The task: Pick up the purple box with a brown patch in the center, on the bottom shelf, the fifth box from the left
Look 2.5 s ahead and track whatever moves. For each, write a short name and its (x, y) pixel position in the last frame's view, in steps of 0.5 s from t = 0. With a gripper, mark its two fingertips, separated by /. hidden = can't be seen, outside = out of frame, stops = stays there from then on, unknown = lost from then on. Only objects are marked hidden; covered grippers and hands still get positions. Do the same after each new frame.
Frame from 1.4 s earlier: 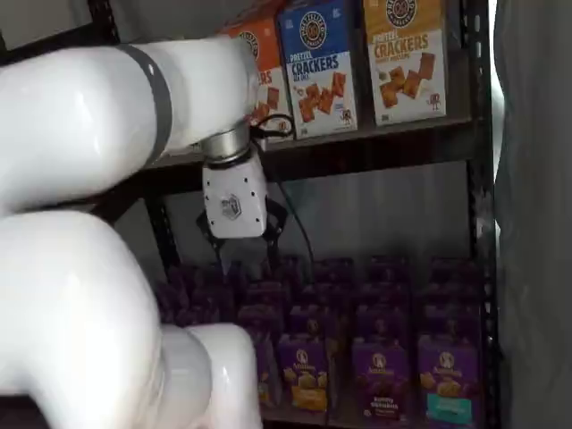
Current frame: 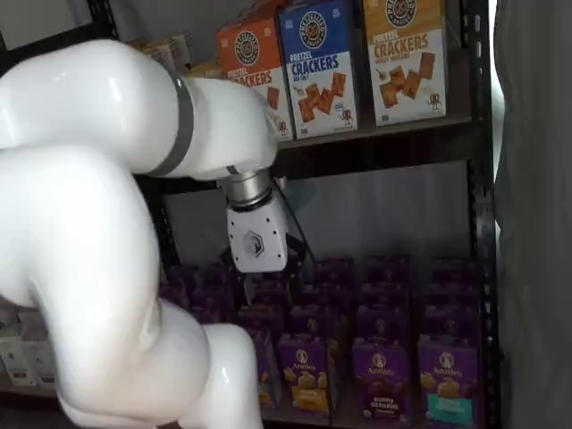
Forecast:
gripper: (253, 297)/(294, 295) (266, 317)/(306, 317) (283, 340)/(322, 340) (297, 353)/(336, 353) (306, 358)/(343, 358) (315, 351)/(351, 352)

